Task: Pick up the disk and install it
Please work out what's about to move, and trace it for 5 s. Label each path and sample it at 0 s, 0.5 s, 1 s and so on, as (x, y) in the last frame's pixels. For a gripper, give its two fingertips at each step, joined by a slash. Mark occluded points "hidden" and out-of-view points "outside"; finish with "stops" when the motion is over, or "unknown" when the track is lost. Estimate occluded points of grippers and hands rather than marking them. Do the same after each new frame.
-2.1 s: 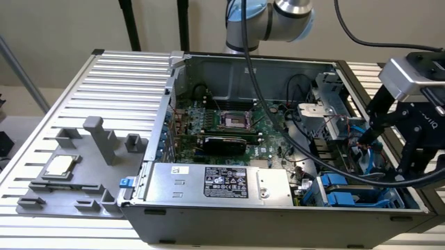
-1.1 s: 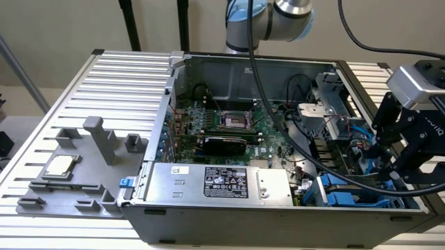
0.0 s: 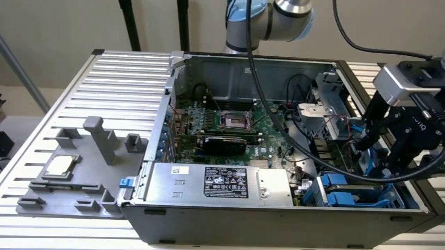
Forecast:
gripper: (363, 151)/(375, 172) (357, 144)/(374, 177) (349, 147)/(366, 181) (352, 152)/(369, 187) (358, 149)/(376, 184) (373, 143)/(393, 179) (389, 139)/(410, 175) (401, 141)/(424, 176) (405, 150)/(428, 188) (406, 160)/(429, 199) (400, 163)/(423, 201)

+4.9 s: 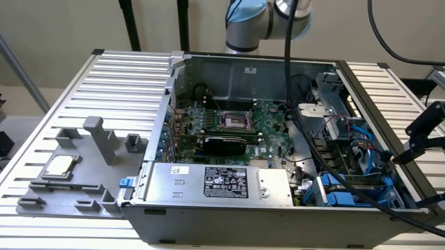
gripper: (401, 162)/(425, 202) (396, 166)/(416, 199) (391, 168)/(409, 198) (389, 169)/(406, 196) (385, 169)/(403, 196) (382, 168)/(398, 190) (380, 166)/(391, 181) (378, 163)/(389, 178) stops

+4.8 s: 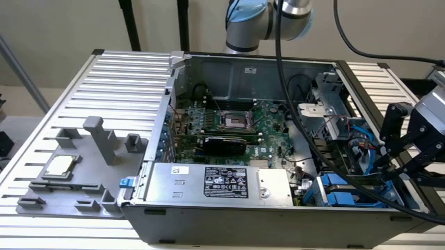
gripper: (380, 163)/(391, 177) (382, 166)/(388, 174) (380, 167)/(383, 170) (368, 166)/(371, 170) (363, 167)/(365, 170) (363, 167)/(365, 170) (363, 167)/(365, 171) (363, 168)/(365, 171) (364, 169)/(366, 172) (365, 170)/(366, 174) (366, 173)/(367, 176)

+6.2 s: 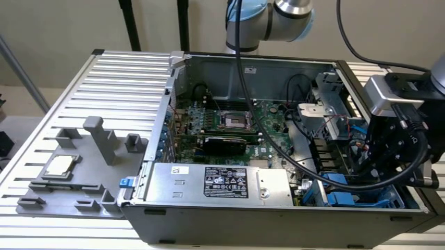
gripper: (366, 172)/(367, 175) (365, 172)/(366, 176) (365, 173)/(366, 177) (365, 174)/(366, 177) (364, 174)/(366, 177) (366, 174)/(367, 177) (365, 175)/(367, 178) (365, 175)/(366, 179) (366, 171)/(369, 179) (362, 168)/(365, 176) (356, 166)/(360, 174)

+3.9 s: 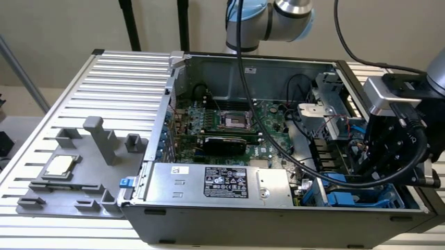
gripper: (365, 171)/(369, 179) (363, 168)/(367, 176) (356, 166)/(360, 174) (356, 166)/(360, 174) (356, 166)/(360, 174) (356, 166)/(360, 174) (356, 165)/(359, 173) (360, 160)/(364, 168) (364, 156)/(368, 164) (369, 151)/(373, 160) (372, 146)/(378, 159)

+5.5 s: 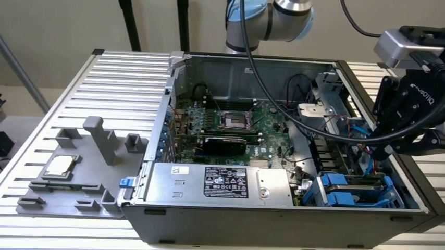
black cable connector: (377, 153) (377, 153) (378, 153) (376, 152) (372, 152) (366, 151) (362, 152) (359, 155) (359, 160) (359, 165) (361, 169)
gripper: (373, 144)/(380, 156) (374, 145)/(381, 156) (374, 145)/(381, 156) (375, 147)/(378, 153) (372, 149)/(374, 152) (366, 147)/(368, 150) (362, 147)/(363, 150) (360, 148)/(362, 151) (359, 154)/(361, 157) (363, 162)/(364, 166) (364, 168)/(365, 171)

